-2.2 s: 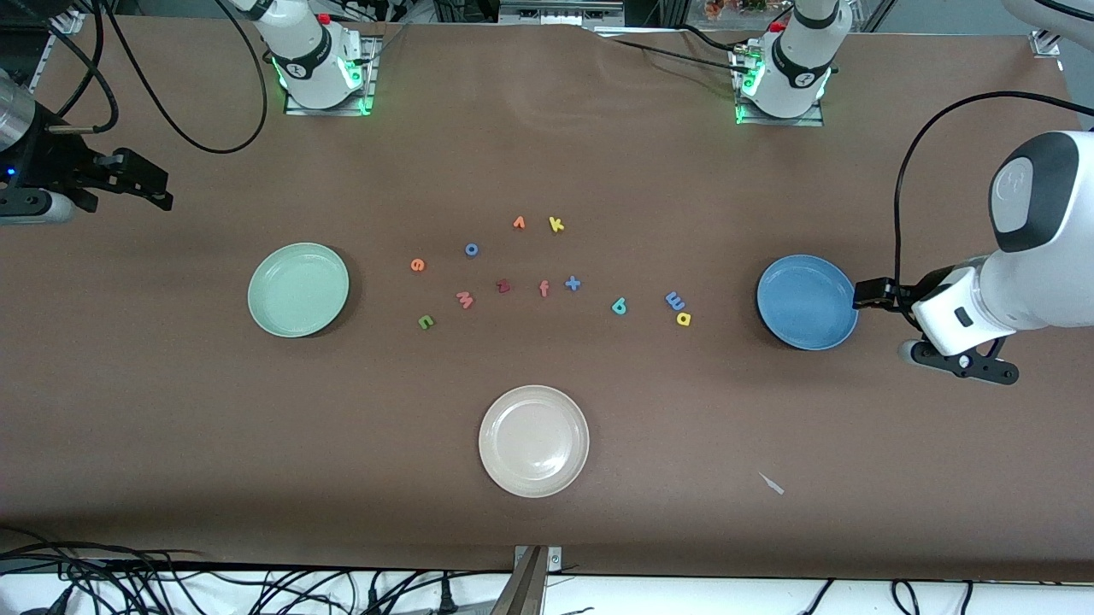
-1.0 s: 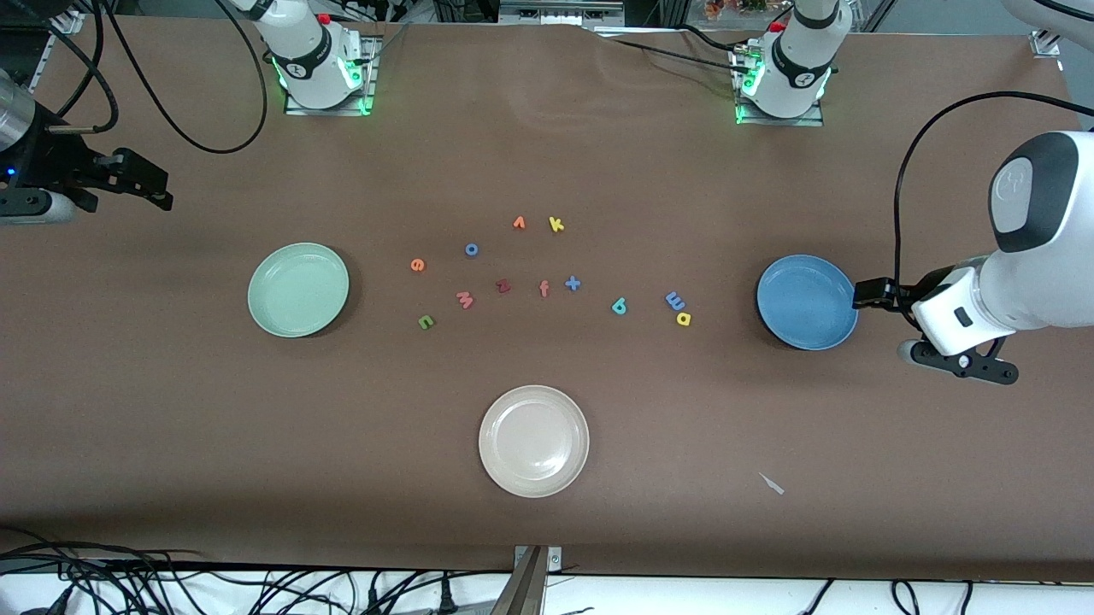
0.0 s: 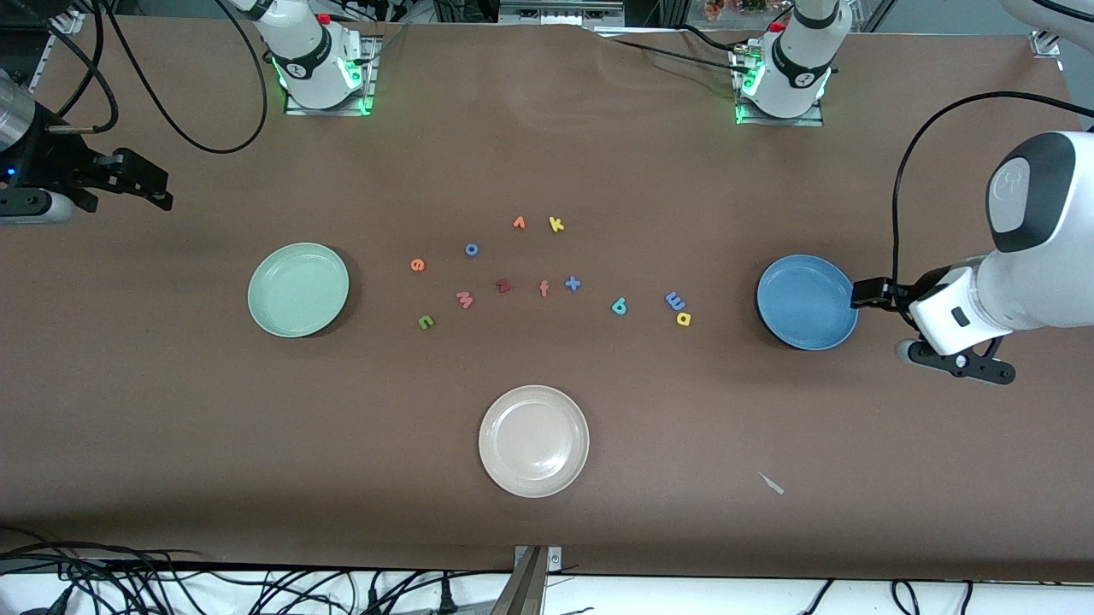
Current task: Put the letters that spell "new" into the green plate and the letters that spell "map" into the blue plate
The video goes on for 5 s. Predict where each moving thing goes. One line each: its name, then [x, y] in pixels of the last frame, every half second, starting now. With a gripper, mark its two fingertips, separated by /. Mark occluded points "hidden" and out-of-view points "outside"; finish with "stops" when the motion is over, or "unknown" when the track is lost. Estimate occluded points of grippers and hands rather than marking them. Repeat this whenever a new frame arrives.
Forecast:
robot's left gripper: [856, 300]/[914, 313] [796, 294]/[855, 300] [727, 302]/[778, 289] [681, 305]/[723, 281] [663, 308]/[698, 284] [659, 309]/[689, 287] [662, 305]/[685, 288] [667, 301]/[677, 294] [668, 300]/[678, 293] [735, 277]/[748, 273] [824, 283]/[838, 282]
robot's right gripper: [99, 206]/[168, 204] [99, 206]/[168, 204] [100, 206]/[168, 204] [100, 206]/[168, 204] [114, 205]/[181, 207] [241, 245]/[299, 255] [319, 278]/[364, 296] [372, 304]/[408, 328] [398, 311]/[426, 335] [413, 316]/[437, 337] [416, 317]/[436, 335]

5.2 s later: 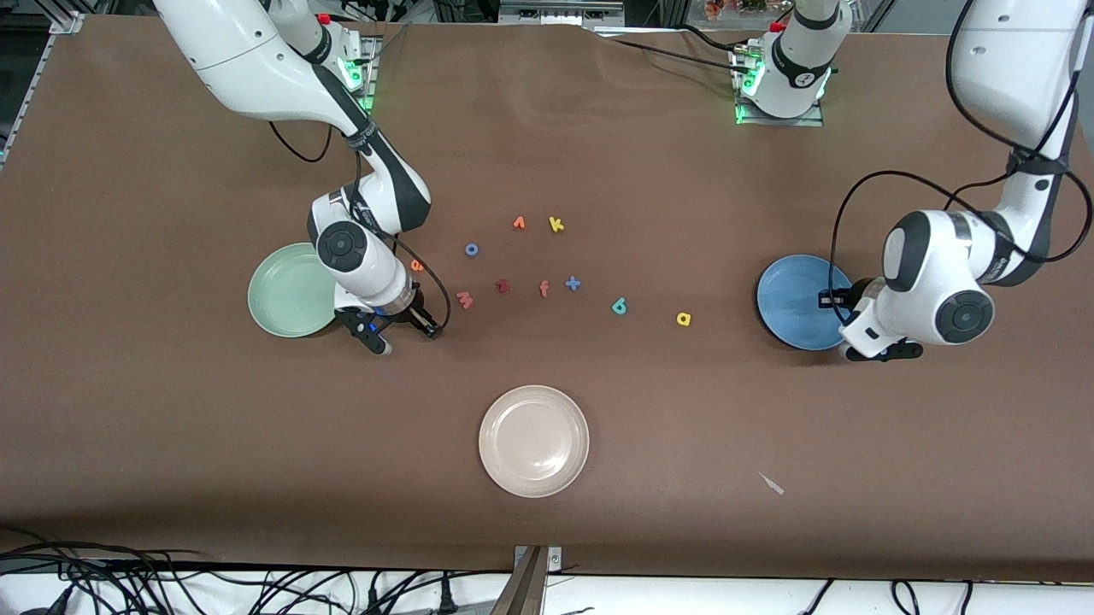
robot's left gripper: [829, 289]/[843, 288] [824, 298]/[837, 297] [805, 305]/[845, 303] [729, 307]/[777, 301] [678, 324]/[721, 319] [667, 320]/[706, 318] [668, 316]/[700, 315] [677, 317]/[691, 316] [702, 313]/[716, 313] [797, 293]/[812, 294] [796, 299]/[810, 301]
robot's right gripper: [418, 319]/[434, 333] [418, 321]/[427, 328] [354, 308]/[365, 314] [309, 284]/[320, 289] [286, 265]/[322, 281] [355, 247]/[393, 268] [403, 257]/[432, 273] [410, 261]/[434, 275] [414, 265]/[430, 274] [404, 270]/[415, 276] [306, 277]/[320, 281]

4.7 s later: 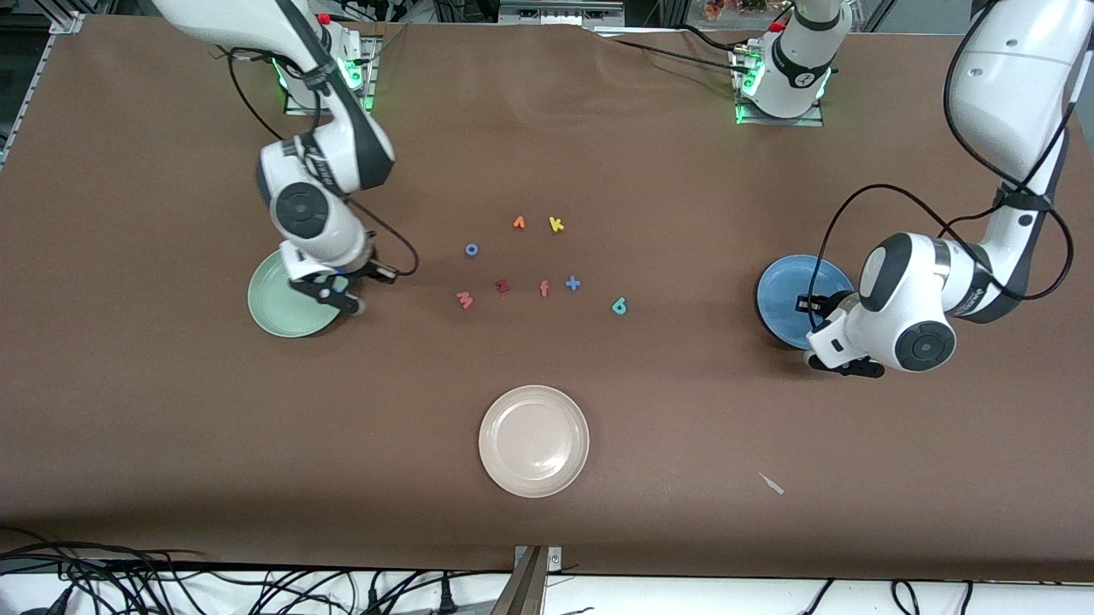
robot's left gripper: [811, 294]/[825, 296] [793, 298]/[809, 300] [769, 295]/[815, 299] [671, 296]/[716, 287] [612, 310]/[651, 298] [602, 312]/[639, 301] [606, 311]/[630, 304] [613, 308]/[625, 304] [691, 294]/[705, 291] [779, 291]/[794, 291] [775, 299]/[789, 299]
robot's right gripper: [370, 272]/[383, 278] [280, 274]/[294, 276] [265, 273]/[286, 277] [281, 276]/[325, 287] [366, 277]/[405, 301] [433, 287]/[463, 313] [448, 287]/[474, 312] [459, 296]/[471, 307] [411, 298]/[425, 308] [303, 289]/[322, 295] [277, 293]/[295, 295]

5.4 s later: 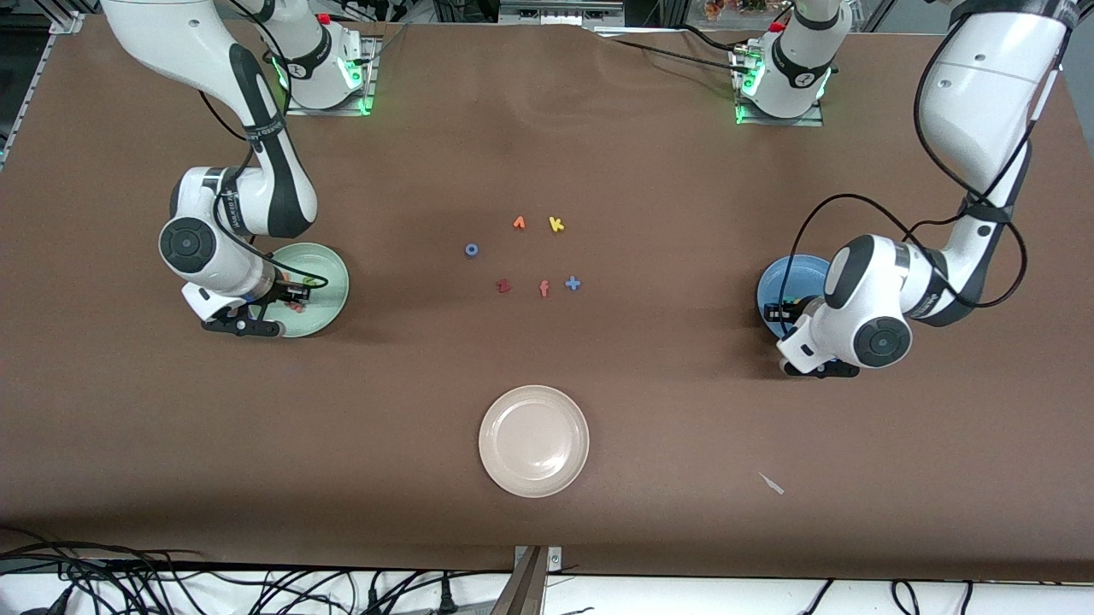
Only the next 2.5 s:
robot's left gripper: [776, 303]/[807, 303] [802, 301]/[858, 301] [832, 297]/[896, 301] [863, 274]/[930, 284] [870, 271]/[934, 283] [874, 271]/[939, 282]
robot's right gripper: [275, 299]/[300, 301] [249, 298]/[299, 302] [193, 278]/[255, 278] [118, 236]/[184, 235] [98, 199]/[165, 198] [94, 190]/[162, 190]

